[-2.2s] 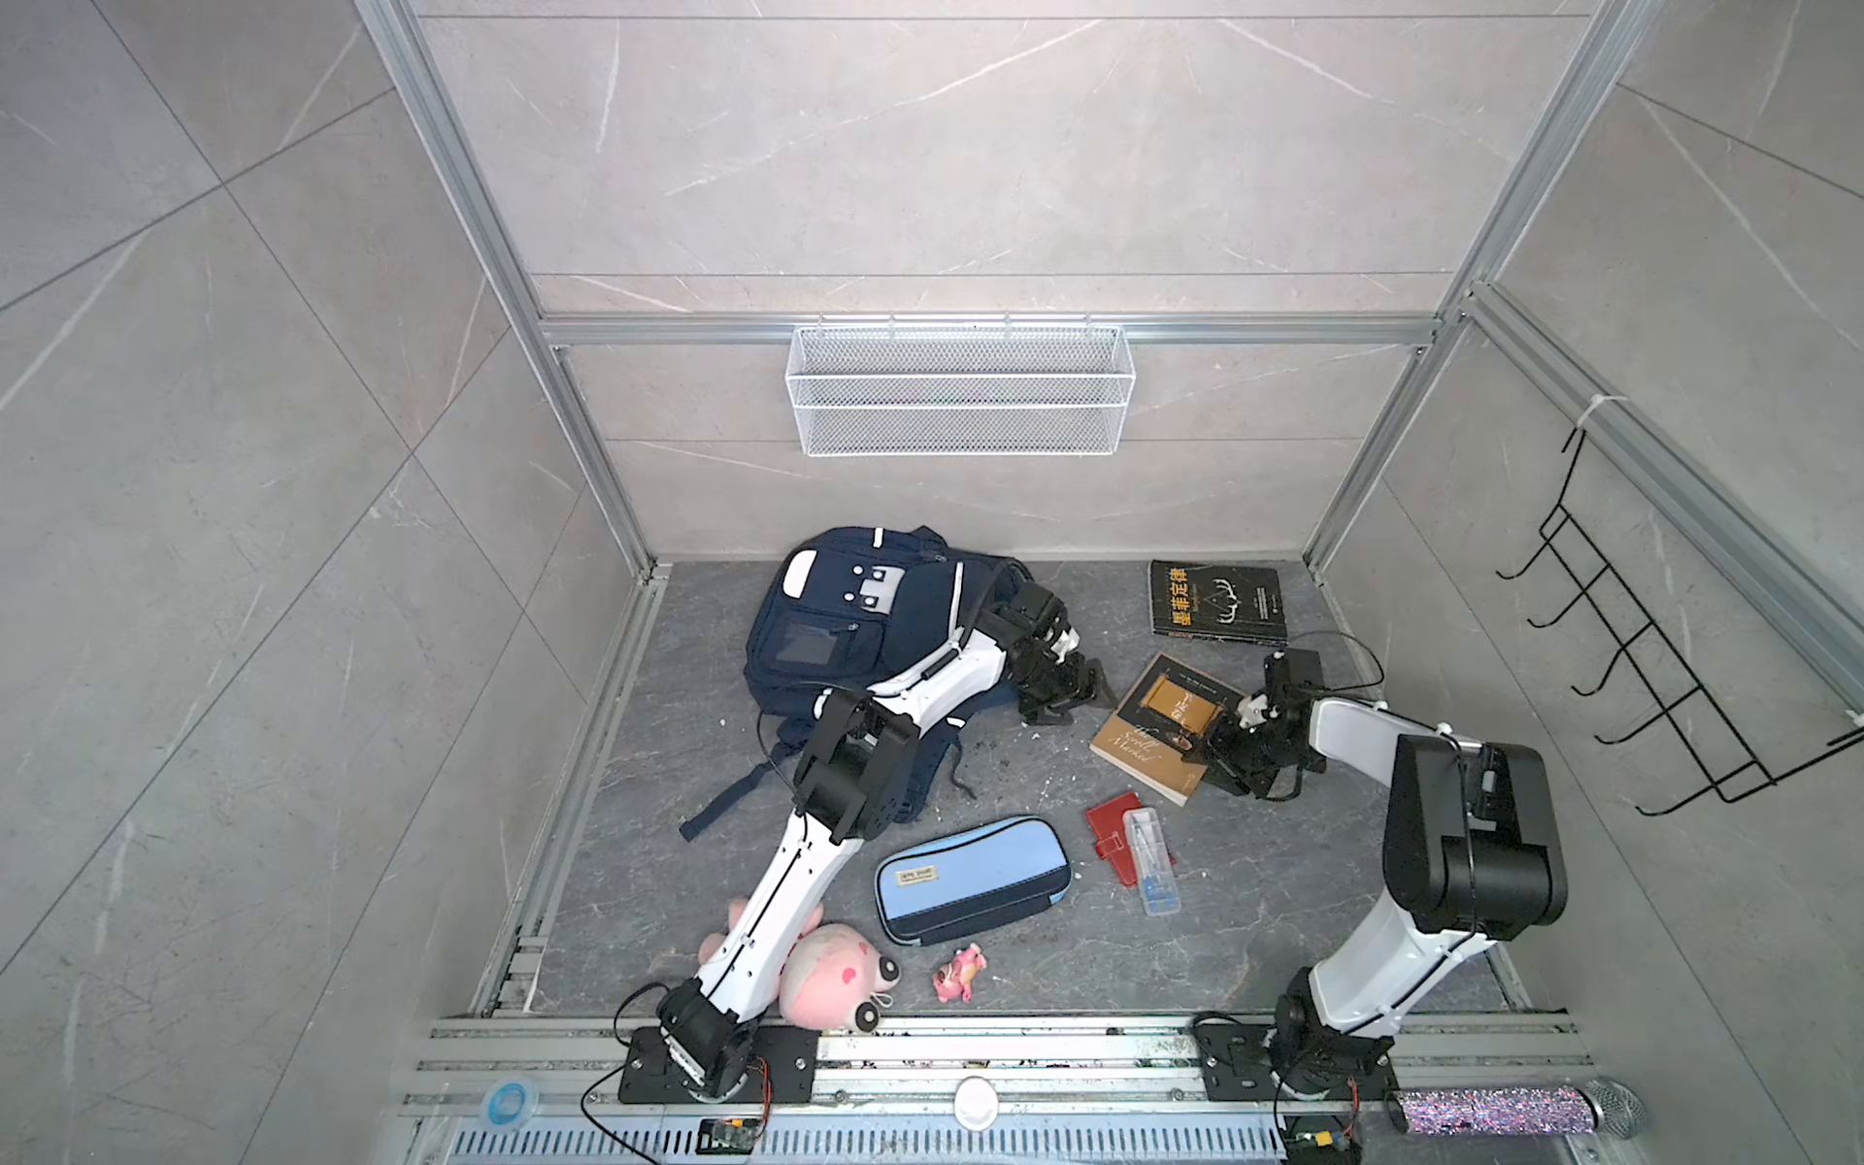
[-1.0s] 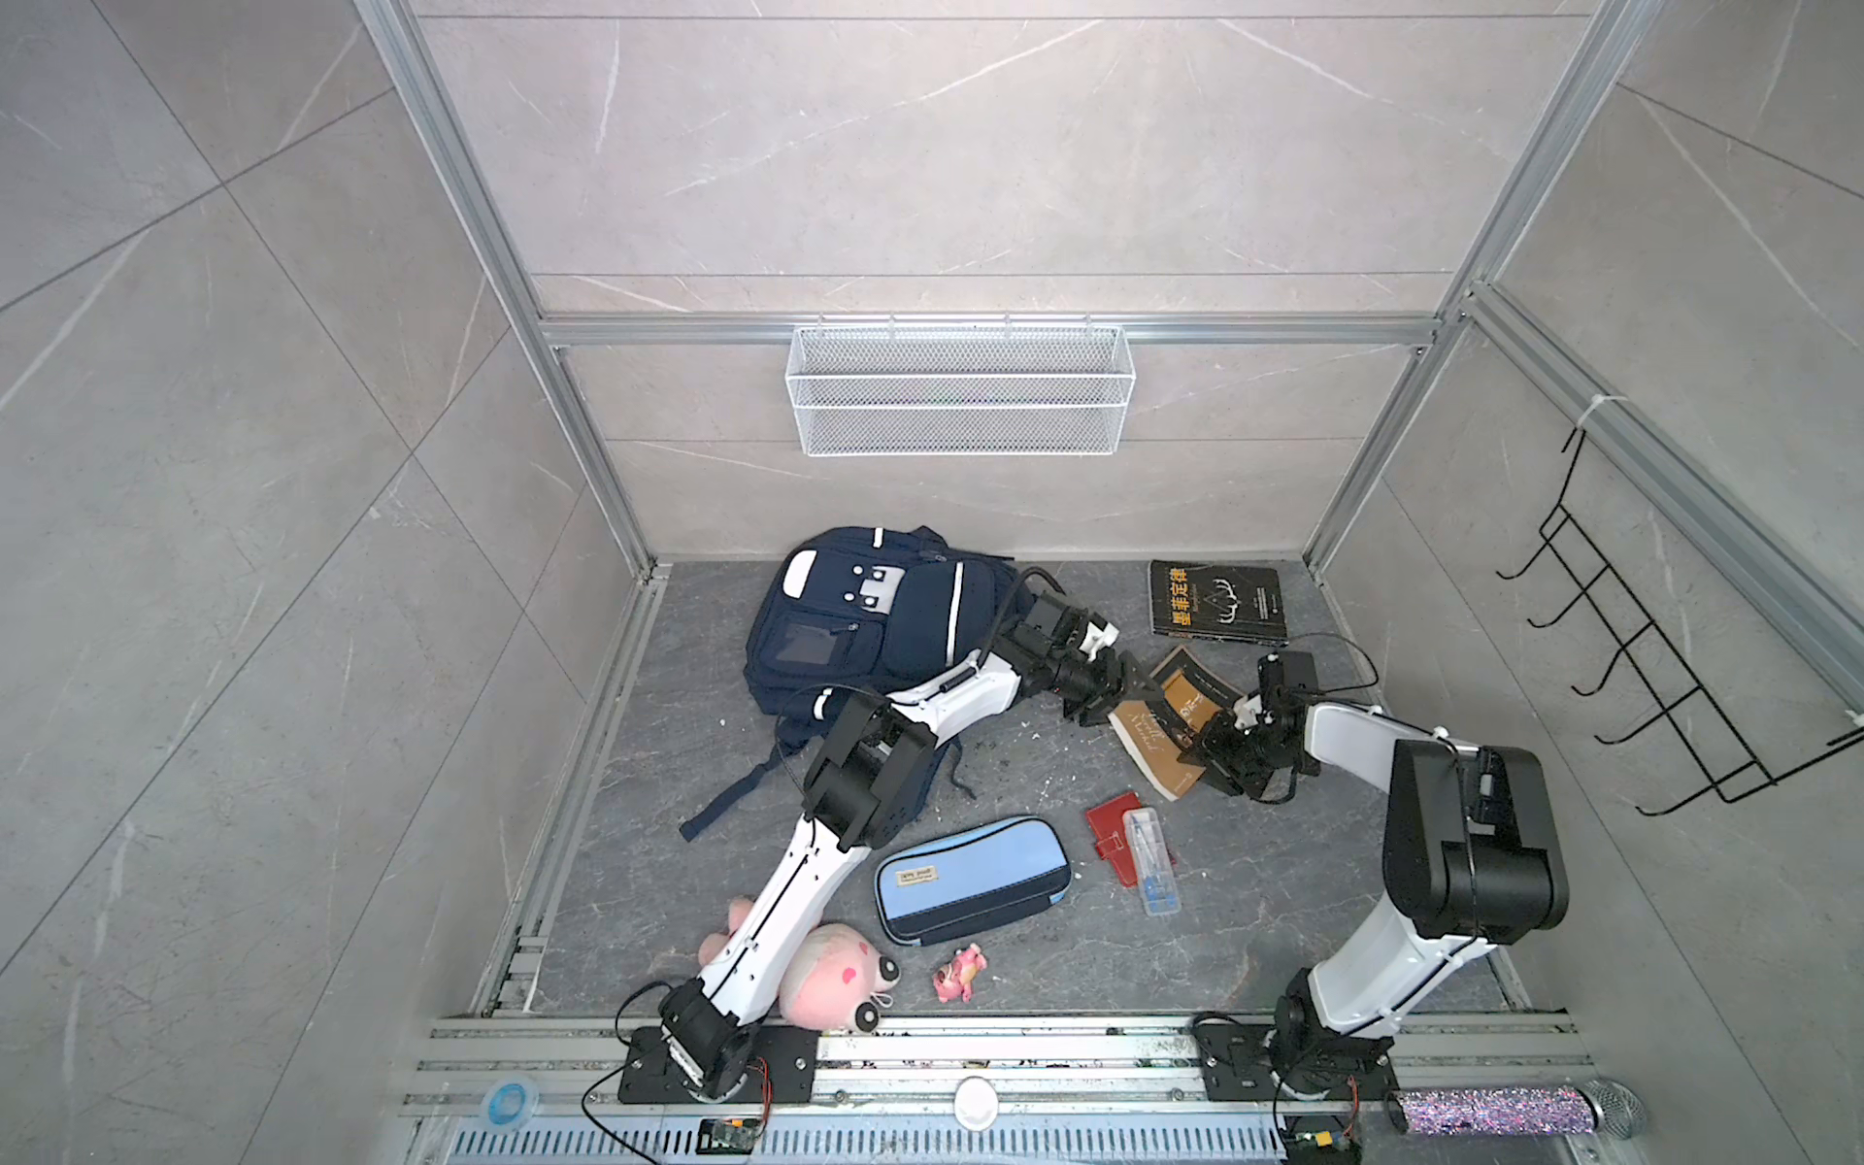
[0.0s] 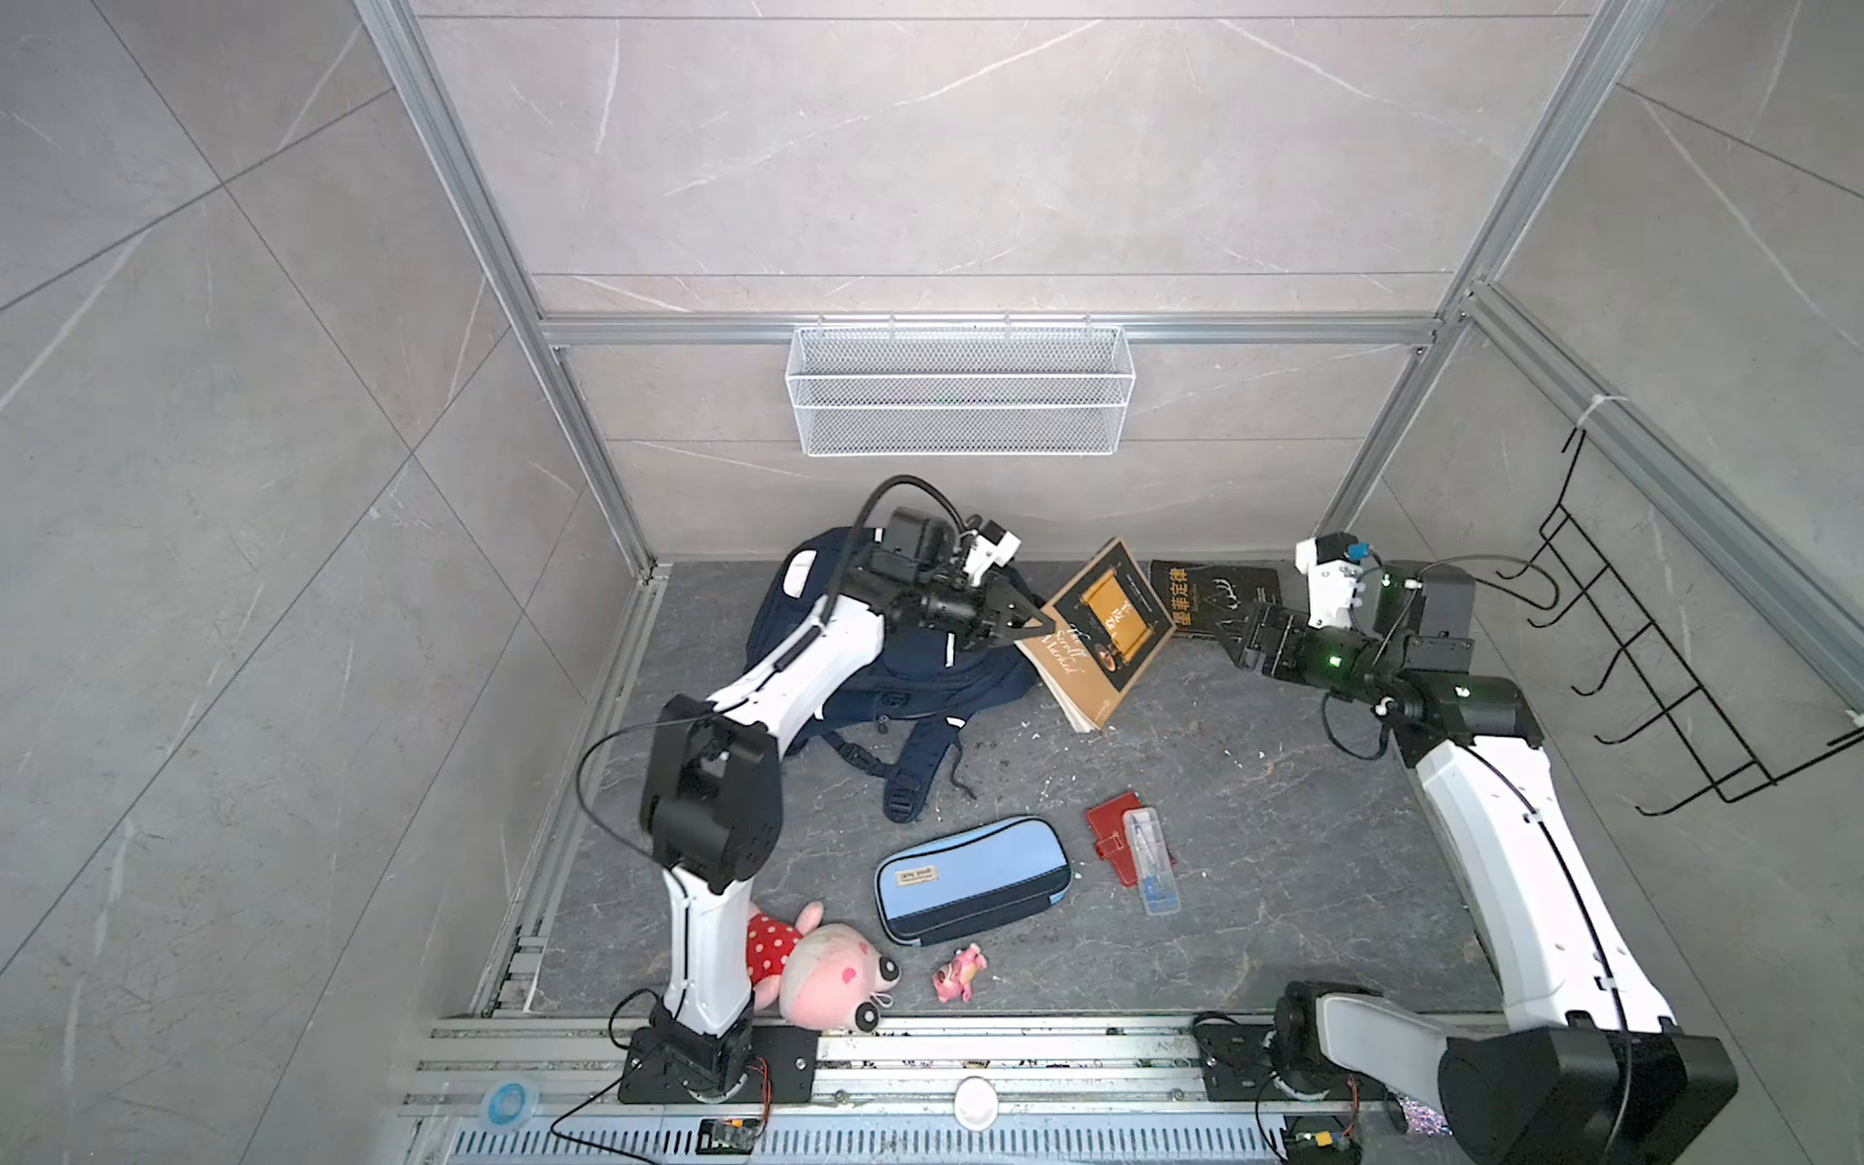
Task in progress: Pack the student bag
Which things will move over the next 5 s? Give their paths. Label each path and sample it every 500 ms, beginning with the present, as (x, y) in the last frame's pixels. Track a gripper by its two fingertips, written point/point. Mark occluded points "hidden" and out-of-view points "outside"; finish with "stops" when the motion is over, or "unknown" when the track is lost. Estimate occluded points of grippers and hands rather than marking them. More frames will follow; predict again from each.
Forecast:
navy blue backpack: (885, 638) (885, 638) (885, 638) (885, 638) (885, 638) (887, 638) (886, 638) (882, 638) (880, 640) (920, 651) (976, 660)
orange and black book: (1095, 635) (1057, 679) (1054, 693) (1049, 703) (1057, 697) (1107, 676) (1182, 663) (1195, 673) (1196, 667) (1162, 645) (1097, 632)
robot's left gripper: (1052, 630)/(1055, 629) (992, 676)/(993, 675) (981, 692)/(981, 691) (979, 700)/(980, 698) (970, 708)/(971, 707) (910, 633)/(950, 624) (965, 628)/(1005, 632) (956, 642)/(985, 649) (975, 641)/(976, 641) (967, 595)/(969, 595) (1009, 591)/(1010, 591)
robot's right gripper: (1209, 622)/(1254, 632) (1117, 574)/(1130, 572) (1092, 620)/(1101, 617) (1081, 660)/(1079, 656) (1085, 663)/(1085, 663) (1149, 640)/(1154, 641) (1217, 637)/(1226, 640) (1227, 655)/(1235, 659) (1236, 657)/(1245, 661) (1213, 624)/(1219, 630) (1131, 616)/(1135, 622)

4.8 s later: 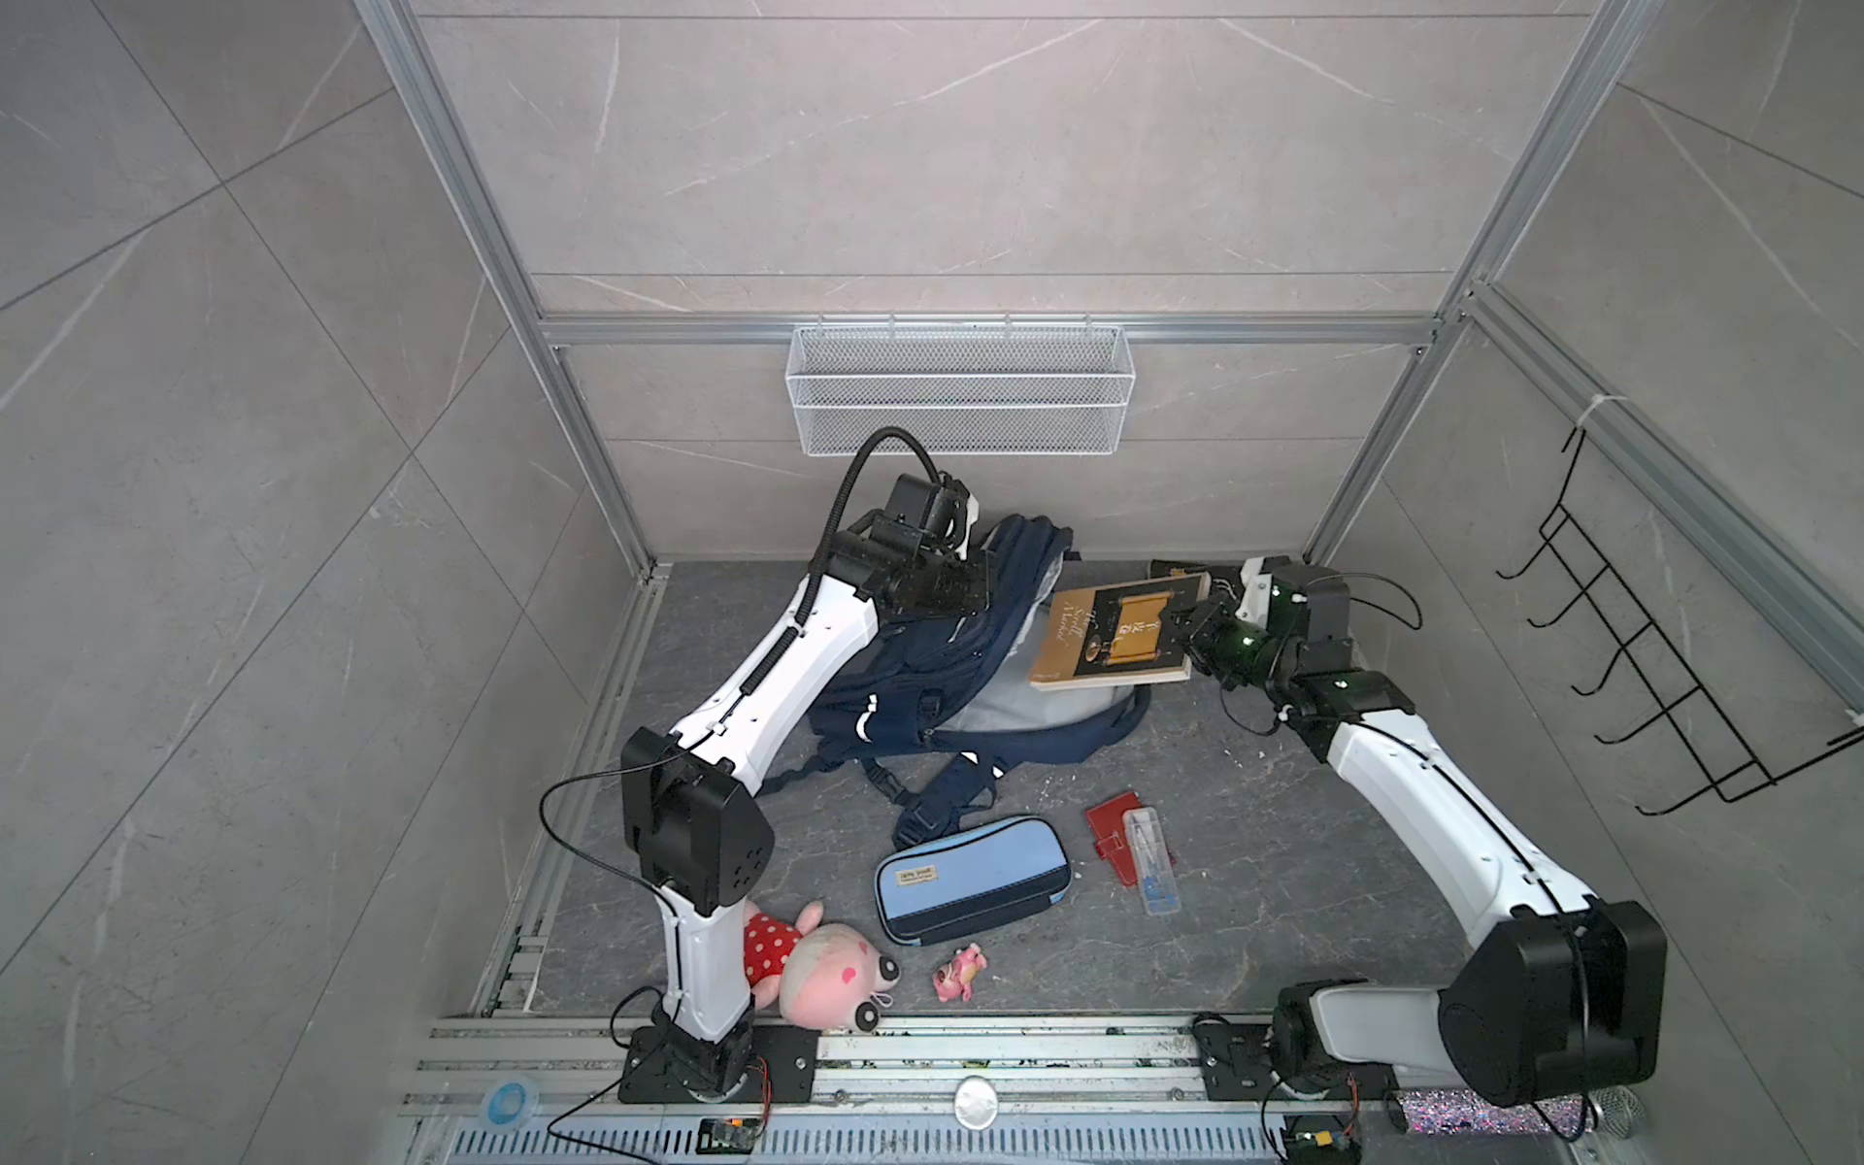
navy blue backpack: (967, 661) (990, 658) (996, 652) (996, 655) (974, 653) (951, 651) (935, 648) stops
orange and black book: (1118, 632) (1066, 632) hidden hidden hidden hidden hidden hidden hidden hidden hidden
robot's left gripper: (992, 588)/(993, 587) (1019, 569)/(1020, 568) (1029, 559)/(1030, 558) (1033, 561)/(1034, 560) (990, 567)/(991, 566) (981, 587)/(982, 587) (997, 639)/(1015, 632) (1003, 667)/(1062, 663) (1077, 622)/(1128, 612) (1089, 624)/(1123, 594) (1088, 615)/(1117, 582)
robot's right gripper: (1163, 614)/(1167, 620) (1089, 620)/(1092, 626) (1026, 630)/(1029, 636) (1009, 628)/(1016, 643) (1030, 587)/(1052, 627) (1140, 582)/(1169, 626) (1214, 606)/(1254, 645) (1247, 587)/(1288, 621) (1260, 599)/(1300, 631) (1265, 607)/(1293, 632) (1273, 627)/(1284, 637)

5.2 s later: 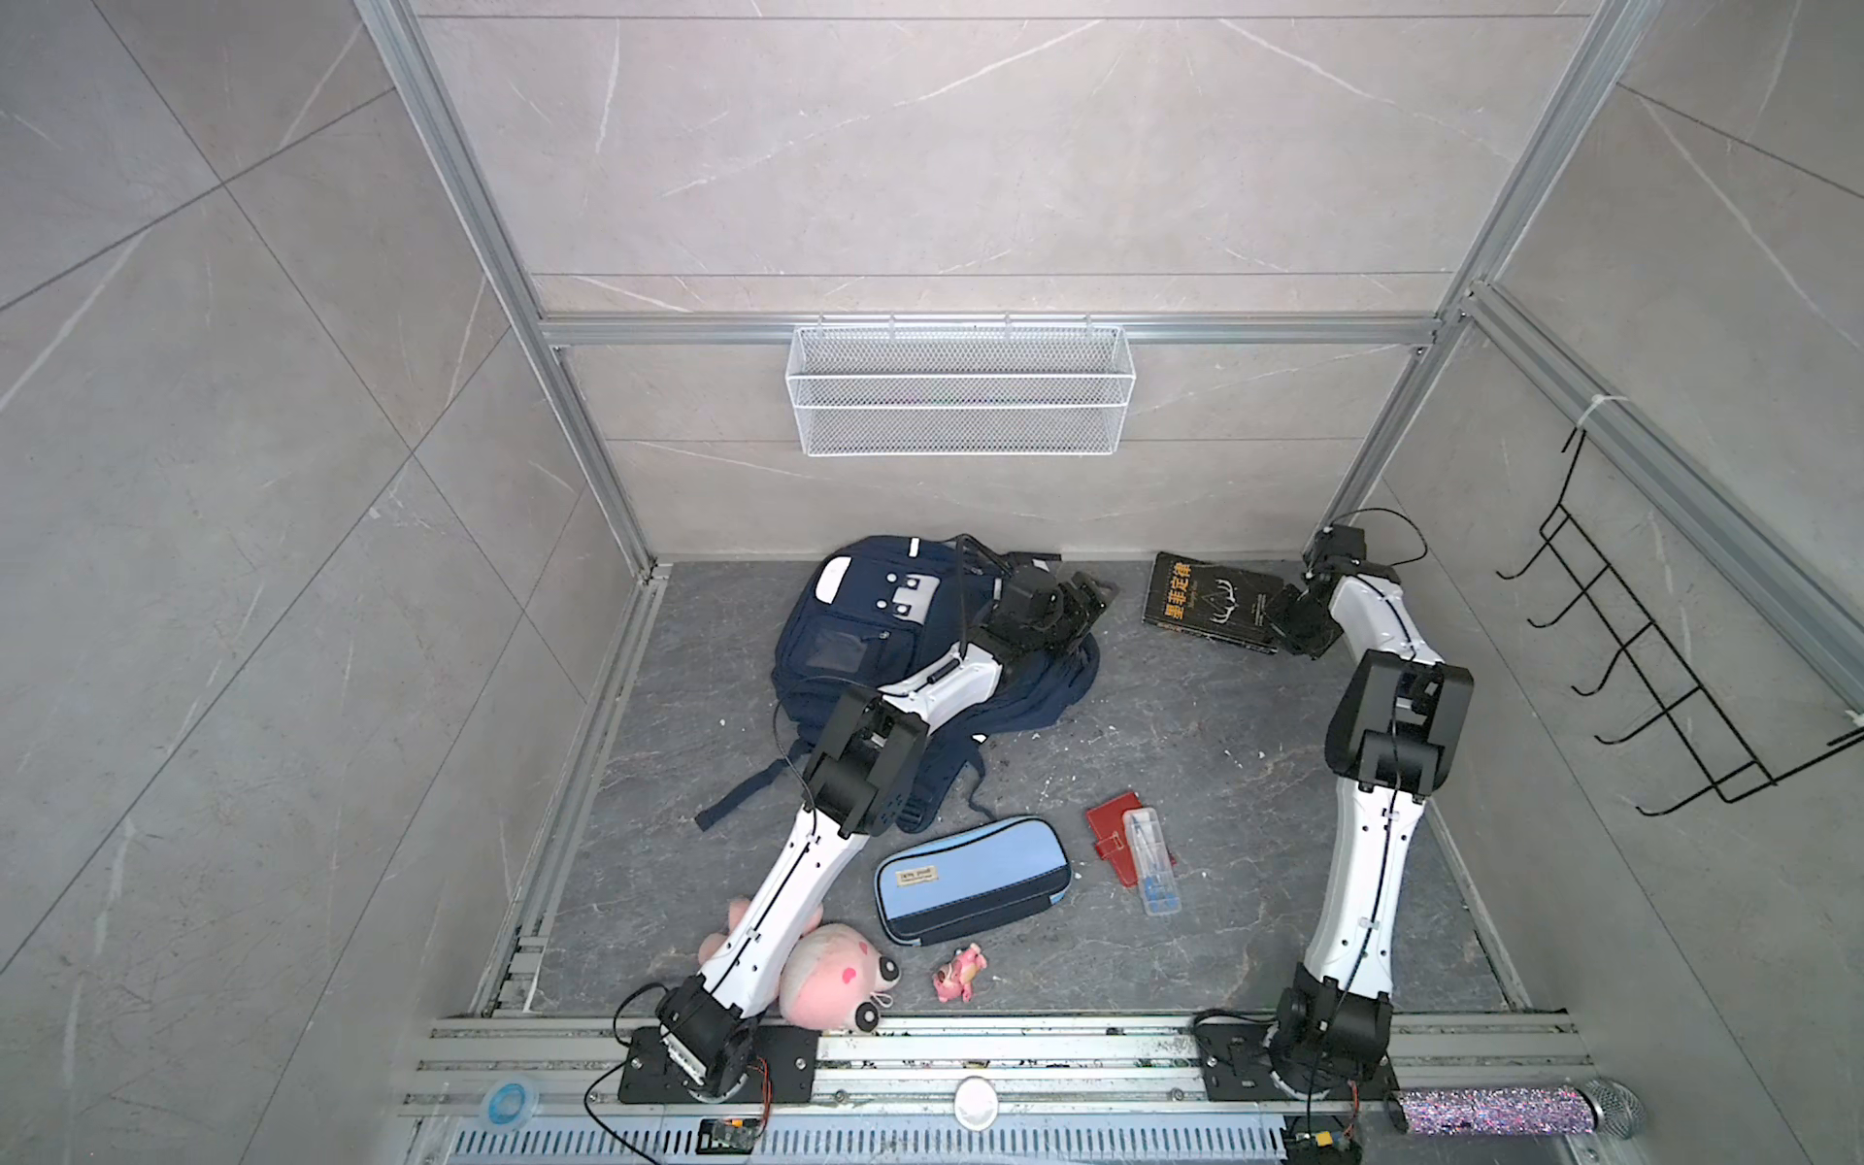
black book with yellow title: (1215, 600) (1212, 606) (1209, 629) (1203, 647) (1197, 666) (1194, 673) (1194, 673) (1180, 687) (1160, 718) stops
robot's left gripper: (1085, 617)/(1113, 585) (1072, 621)/(1103, 590) (1070, 626)/(1103, 597) (1060, 634)/(1102, 612) (1055, 622)/(1102, 606) (1084, 630)/(1132, 616) (1113, 686)/(1160, 675) (1105, 686)/(1152, 676) (1096, 698)/(1141, 696) (1089, 706)/(1132, 710) (1107, 720)/(1148, 724)
robot's right gripper: (1270, 635)/(1279, 643) (1256, 652)/(1264, 659) (1195, 680)/(1205, 688) (1170, 719)/(1180, 727) (1150, 722)/(1175, 747) (1244, 630)/(1281, 667) (1227, 661)/(1257, 687) (1211, 712)/(1225, 724) (1178, 757)/(1190, 767) (1208, 730)/(1236, 764) (1206, 733)/(1223, 758)

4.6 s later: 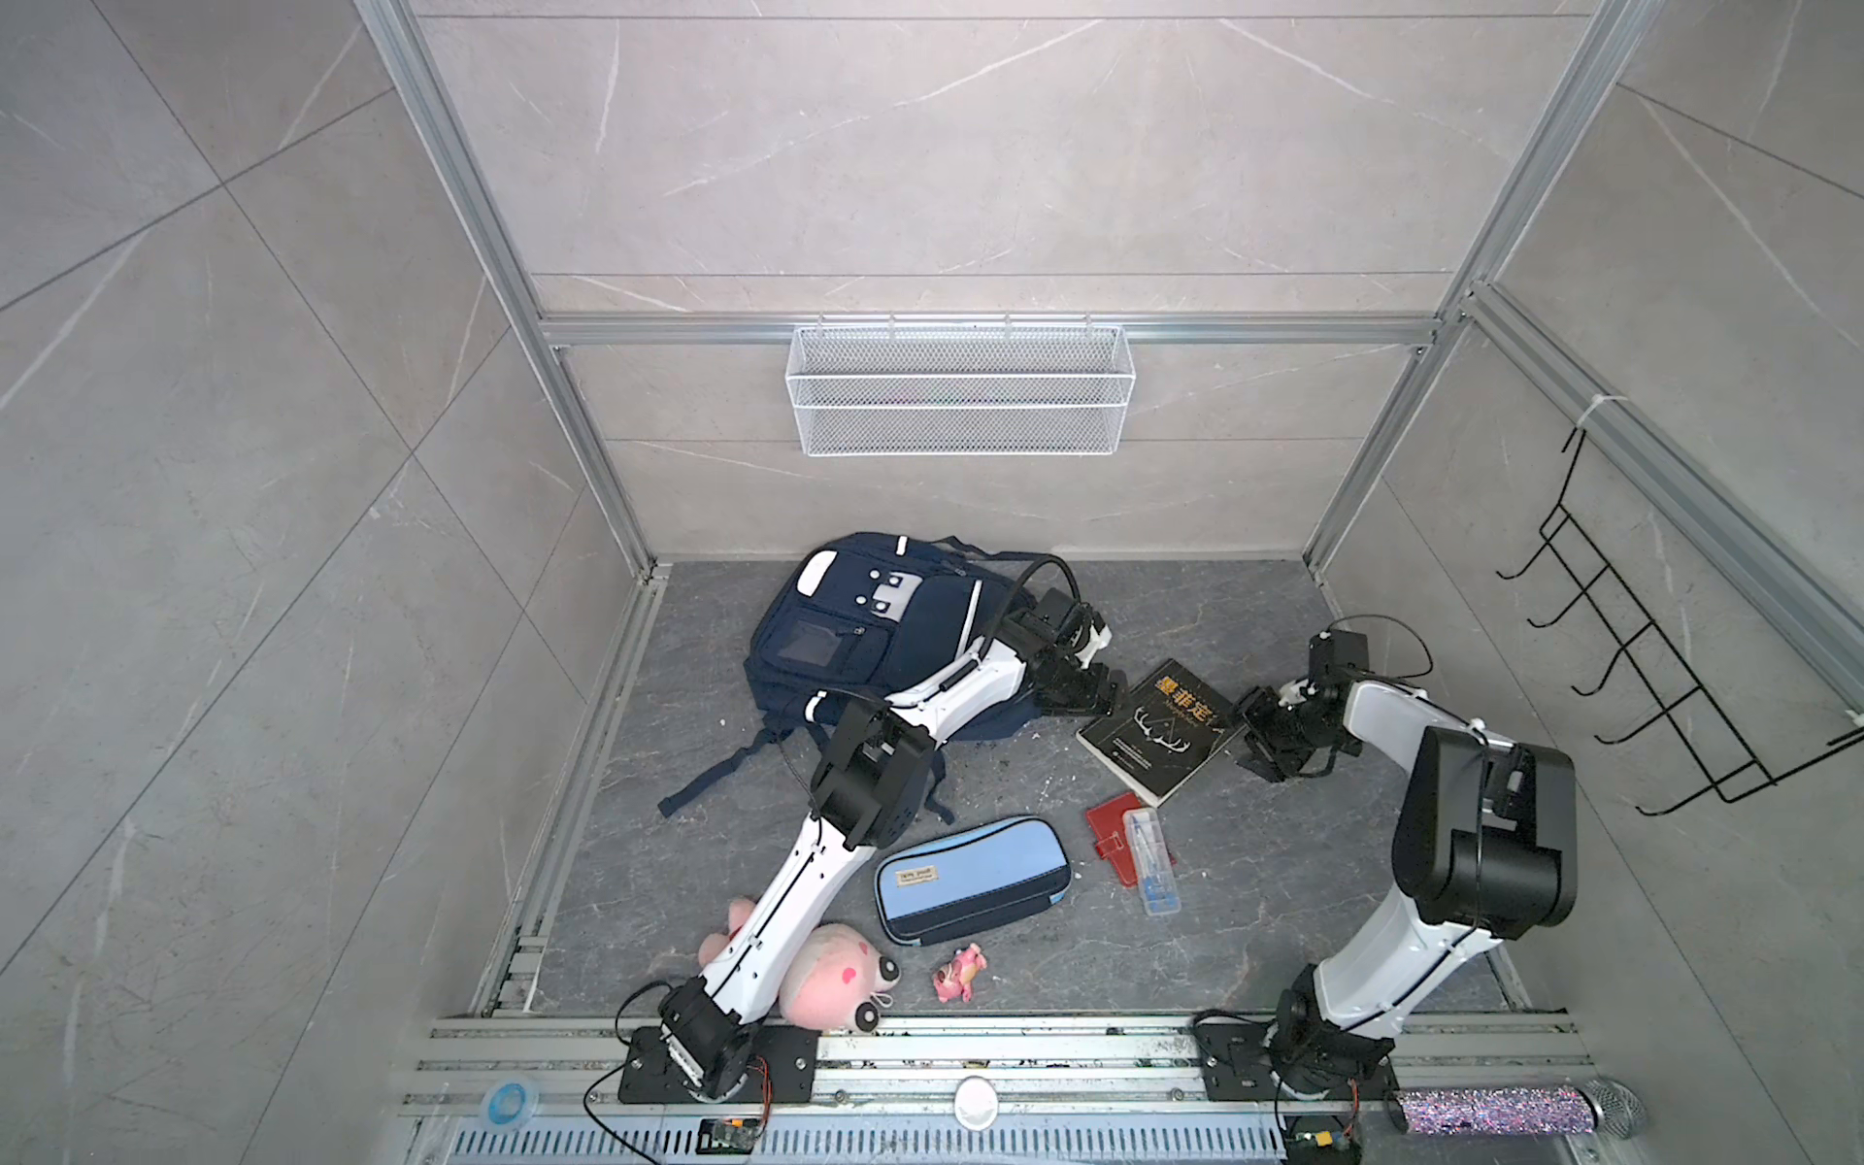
black book with yellow title: (1159, 731) (1163, 733) (1169, 738) (1160, 714) (1091, 631) (1031, 647) (1041, 659) (1040, 673) (1039, 670) (1037, 649) (1037, 655)
robot's left gripper: (1089, 707)/(1131, 711) (1114, 724)/(1154, 727) (1140, 735)/(1177, 730) (1155, 726)/(1160, 725) (1073, 620)/(1078, 620) (1010, 649)/(1014, 648) (1014, 659)/(1018, 658) (1008, 673)/(1011, 672) (1005, 665)/(1009, 664) (999, 642)/(1002, 642) (1001, 648)/(1003, 647)
robot's right gripper: (1211, 726)/(1237, 760) (1208, 738)/(1221, 757) (1207, 741)/(1218, 757) (1199, 734)/(1218, 762) (1169, 601)/(1193, 615) (1101, 534)/(1113, 529) (1055, 576)/(1050, 576) (1043, 610)/(1036, 611) (1060, 598)/(1059, 598) (1090, 583)/(1085, 584) (1088, 595)/(1088, 596)

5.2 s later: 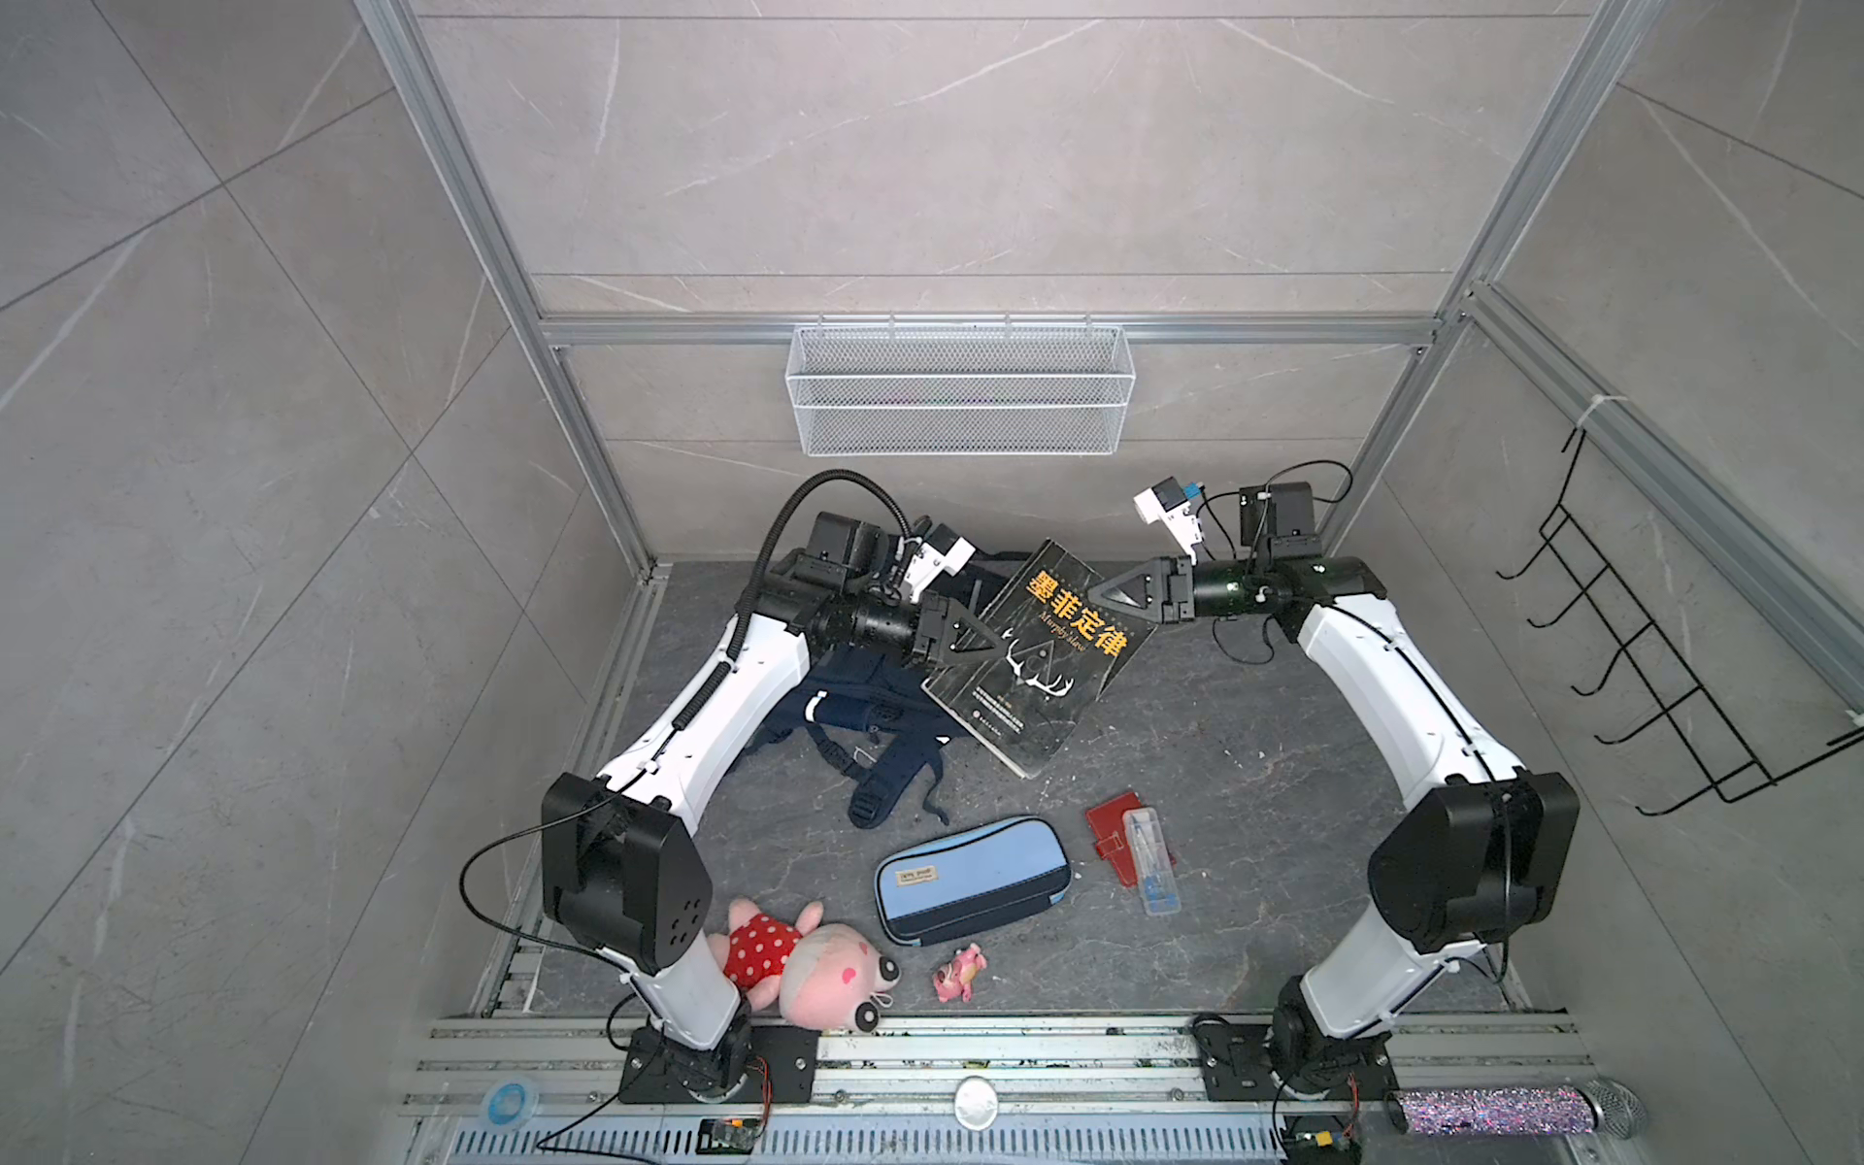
navy blue backpack: (897, 647) (897, 647) (897, 647) (897, 647) (905, 647) (938, 651) (973, 655) (970, 649) stops
black book with yellow title: (1037, 658) (1133, 615) (1155, 623) (1177, 632) (1160, 651) (1109, 643) (1054, 632) hidden hidden hidden hidden
robot's left gripper: (995, 649)/(1003, 647) (947, 606)/(990, 604) (968, 641)/(1020, 649) (986, 646)/(987, 646) (981, 613)/(982, 613) (996, 567)/(997, 567) (1007, 564)/(1008, 564) (997, 543)/(998, 542) (998, 528)/(999, 528) (993, 525)/(993, 524) (978, 527)/(978, 527)
robot's right gripper: (1089, 597)/(1090, 597) (1180, 570)/(1185, 572) (1223, 588)/(1230, 592) (1225, 589)/(1231, 594) (1210, 608)/(1216, 614) (1142, 589)/(1147, 594) (1050, 608)/(1053, 614) (1029, 599)/(1031, 604) (1001, 604)/(1004, 609) (972, 596)/(978, 604) (1005, 564)/(1029, 599)

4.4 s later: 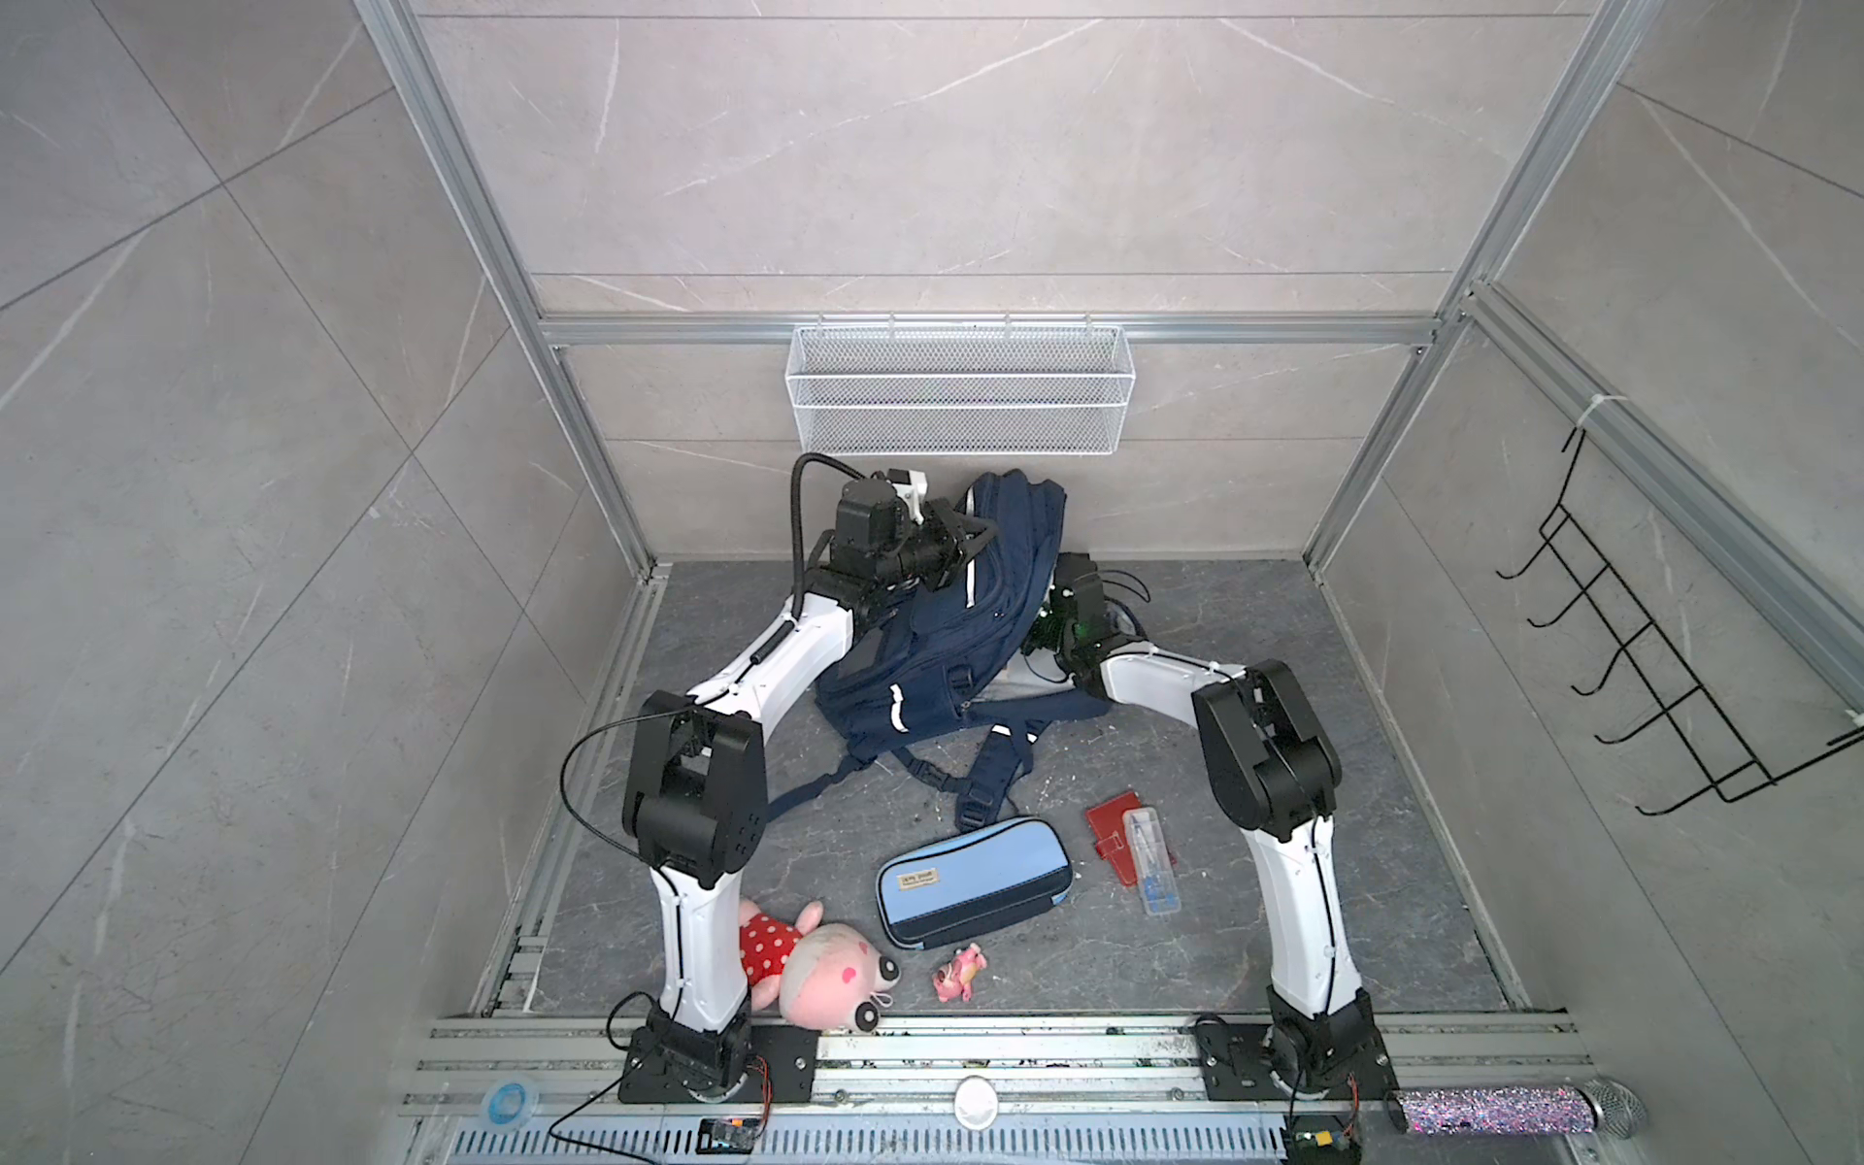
robot's left gripper: (995, 524)/(996, 523) (981, 527)/(981, 526) (972, 535)/(972, 534) (1013, 583)/(1014, 582) (969, 633)/(1012, 613) (841, 765)/(887, 720) (860, 758)/(884, 719) (879, 720)/(879, 720) (912, 675)/(912, 675) (923, 669)/(923, 669) (935, 654)/(935, 654)
robot's right gripper: (976, 595)/(979, 600) (992, 580)/(1015, 614) (1081, 555)/(1115, 590) (1133, 621)/(1183, 649) (1087, 621)/(1144, 639) (983, 677)/(1045, 679) (961, 704)/(1020, 701) (972, 740)/(1026, 735) (969, 748)/(1006, 741) (966, 697)/(1001, 692) (983, 696)/(1001, 692)

